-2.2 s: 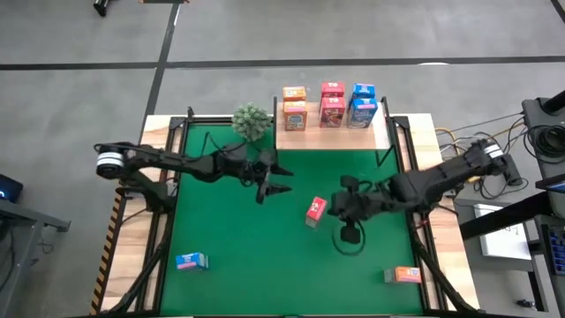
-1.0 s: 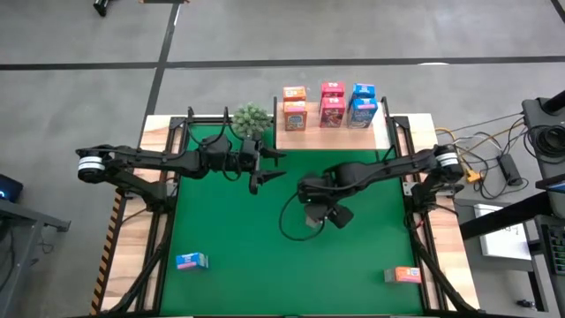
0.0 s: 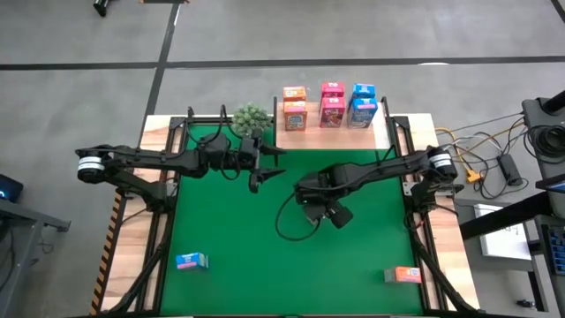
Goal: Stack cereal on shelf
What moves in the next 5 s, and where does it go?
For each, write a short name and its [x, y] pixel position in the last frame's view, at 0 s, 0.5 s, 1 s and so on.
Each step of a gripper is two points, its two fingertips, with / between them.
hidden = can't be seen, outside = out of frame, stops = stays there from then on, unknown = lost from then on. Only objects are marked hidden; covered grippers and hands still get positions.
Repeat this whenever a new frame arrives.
red cereal box: [315, 211] [317, 177] [323, 152] [328, 133] stops
robot's right gripper: [323, 210]/[316, 202] [326, 180]/[323, 169] [337, 136]/[337, 126] [336, 133]/[337, 123] [336, 132]/[336, 122] [335, 131]/[336, 121] [335, 132]/[336, 119] [333, 128]/[336, 117] [342, 149]/[343, 147] [348, 137]/[348, 137] [346, 132]/[346, 132]

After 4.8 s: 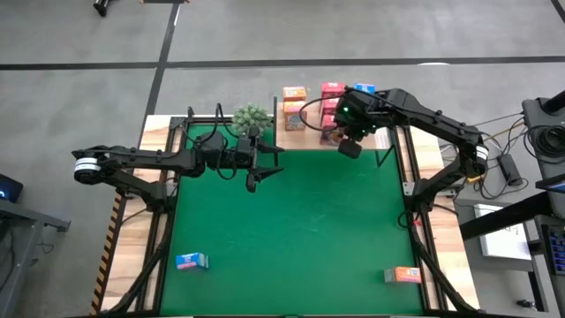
robot's left gripper: [284, 151]/[283, 168] [284, 151]/[284, 168] [284, 151]/[284, 168] [284, 152]/[284, 168] [284, 152]/[284, 168] [285, 153]/[285, 170] [288, 149]/[289, 166] [287, 150]/[289, 166] [287, 150]/[289, 166] [287, 149]/[288, 165] [291, 164]/[291, 180]
robot's right gripper: [346, 132]/[346, 132] [347, 129]/[347, 129] [348, 130]/[348, 130] [339, 135]/[339, 135] [342, 131]/[342, 131] [337, 138]/[337, 138] [314, 120]/[314, 120] [317, 121]/[317, 121] [319, 119]/[319, 119] [320, 130]/[320, 130] [316, 158]/[316, 158]

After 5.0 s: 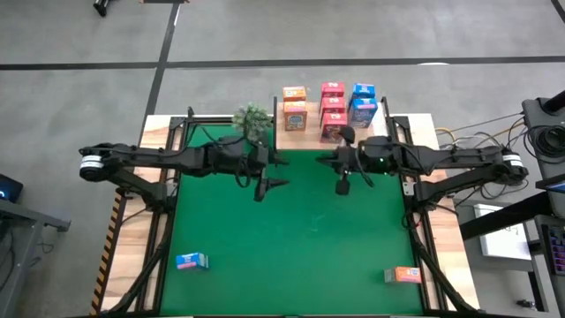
blue cereal box: [192, 261] [192, 261] [192, 261] [192, 261] [192, 262] [193, 263] [194, 264] [203, 259] [244, 233] [282, 201] [310, 172]
robot's left gripper: [291, 164]/[291, 180] [249, 196]/[249, 212] [212, 229]/[214, 246] [189, 247]/[191, 267] [188, 251]/[190, 271] [189, 254]/[190, 269] [188, 257]/[189, 269] [192, 257]/[193, 267] [230, 230]/[231, 241] [265, 194]/[265, 206] [291, 165]/[292, 177]
robot's right gripper: [316, 158]/[316, 158] [323, 174]/[323, 174] [322, 179]/[322, 179] [322, 180]/[322, 180] [322, 182]/[322, 182] [322, 182]/[322, 182] [322, 182]/[322, 182] [322, 182]/[322, 182] [331, 199]/[331, 199] [343, 209]/[343, 209] [354, 205]/[354, 205]

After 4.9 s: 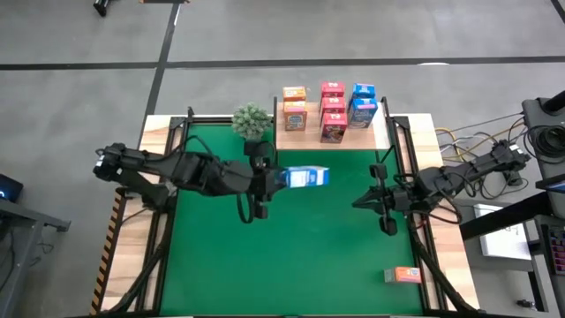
blue cereal box: [305, 177] [324, 154] [341, 134] [355, 125] [359, 125] [362, 128] [359, 138] [347, 162] [343, 167] [344, 170] [345, 172]
robot's left gripper: [287, 170]/[287, 182] [303, 146]/[304, 159] [321, 129]/[323, 141] [339, 118]/[340, 130] [346, 119]/[347, 129] [347, 122]/[348, 133] [345, 131]/[346, 141] [333, 155]/[332, 166] [330, 161]/[329, 171] [330, 162]/[330, 173] [330, 166]/[330, 176]
robot's right gripper: [352, 206]/[352, 206] [360, 203]/[360, 203] [371, 203]/[371, 203] [378, 212]/[378, 212] [378, 212]/[378, 212] [378, 212]/[378, 212] [367, 184]/[367, 184] [359, 173]/[359, 173] [352, 183]/[353, 171] [340, 183]/[343, 163] [340, 181]/[343, 161]

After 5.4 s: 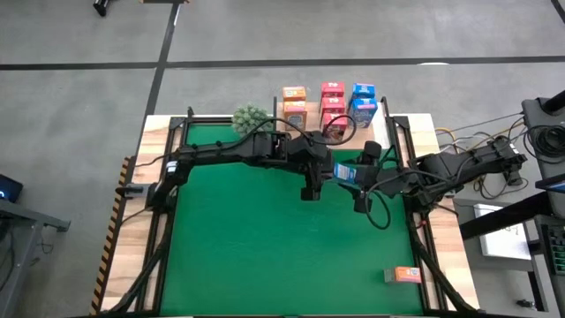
blue cereal box: [343, 172] [343, 172] [344, 170] [346, 150] [355, 140] [367, 135] stops
robot's left gripper: [330, 166]/[330, 177] [330, 166]/[330, 176] [333, 165]/[332, 176] [327, 146]/[324, 163] [302, 143]/[301, 162] [294, 167]/[291, 186] [282, 167]/[281, 185] [262, 161]/[262, 179] [263, 162]/[263, 180] stops
robot's right gripper: [337, 183]/[341, 164] [337, 176]/[339, 164] [338, 175]/[340, 164] [349, 155]/[352, 143] [359, 143]/[362, 132] [369, 138]/[374, 129] [366, 139]/[372, 131] [365, 139]/[372, 132] [365, 140]/[373, 132] [366, 136]/[375, 129] [373, 129]/[382, 121]

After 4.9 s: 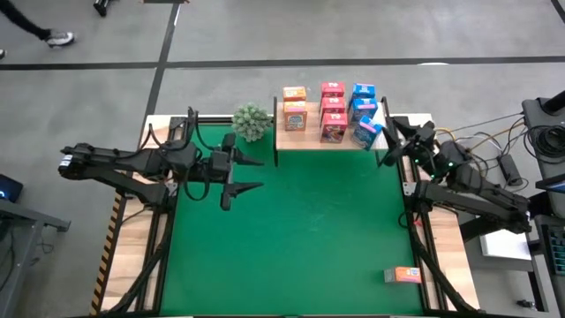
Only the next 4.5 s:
robot's left gripper: [264, 164]/[263, 182] [270, 173]/[270, 190] [270, 176]/[268, 193] [270, 166]/[270, 182] [269, 155]/[270, 171] stops
robot's right gripper: [373, 130]/[382, 123] [364, 124]/[373, 116] [357, 115]/[366, 107] [362, 116]/[372, 107] [365, 120]/[376, 111] [363, 125]/[374, 115] [362, 126]/[374, 112] [363, 132]/[375, 118] stops

